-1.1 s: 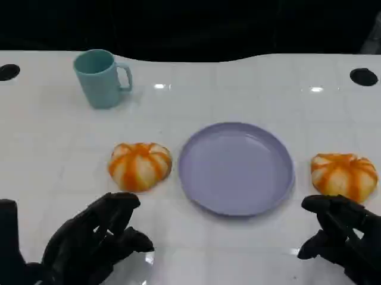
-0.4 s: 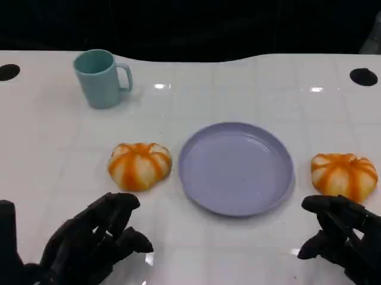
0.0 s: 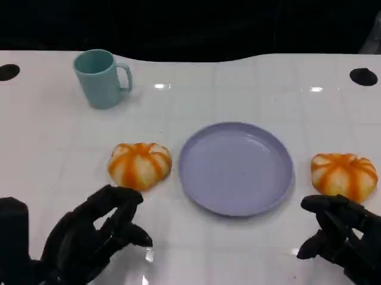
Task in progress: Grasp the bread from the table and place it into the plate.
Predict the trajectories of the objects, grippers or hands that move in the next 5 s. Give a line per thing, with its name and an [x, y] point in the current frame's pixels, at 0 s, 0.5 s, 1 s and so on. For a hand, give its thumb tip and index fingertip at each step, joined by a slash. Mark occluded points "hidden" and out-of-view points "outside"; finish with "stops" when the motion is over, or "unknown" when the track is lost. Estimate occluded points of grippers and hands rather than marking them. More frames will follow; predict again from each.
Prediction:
orange-striped bread bun: [140, 167] [140, 167] [140, 167] [140, 167] [140, 167] [141, 163] [144, 144] [147, 125] [155, 112] [184, 128] [213, 143]
left robot hand: [151, 244]/[142, 198] [145, 222]/[151, 180] [144, 202]/[158, 139] [140, 196]/[153, 122] [142, 189]/[152, 126] [144, 183]/[148, 140] [146, 164]/[149, 123] [148, 146]/[149, 106] [154, 133]/[156, 95] [178, 147]/[188, 109] [202, 162]/[219, 123]

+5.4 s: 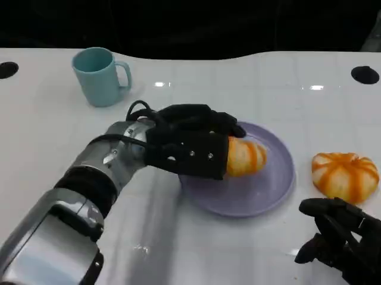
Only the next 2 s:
orange-striped bread bun: [236, 155] [221, 183] stops
left robot hand: [221, 173]/[245, 134] [218, 163]/[233, 128] [195, 125]/[202, 94] [179, 193]/[169, 151] [171, 241]/[153, 196]

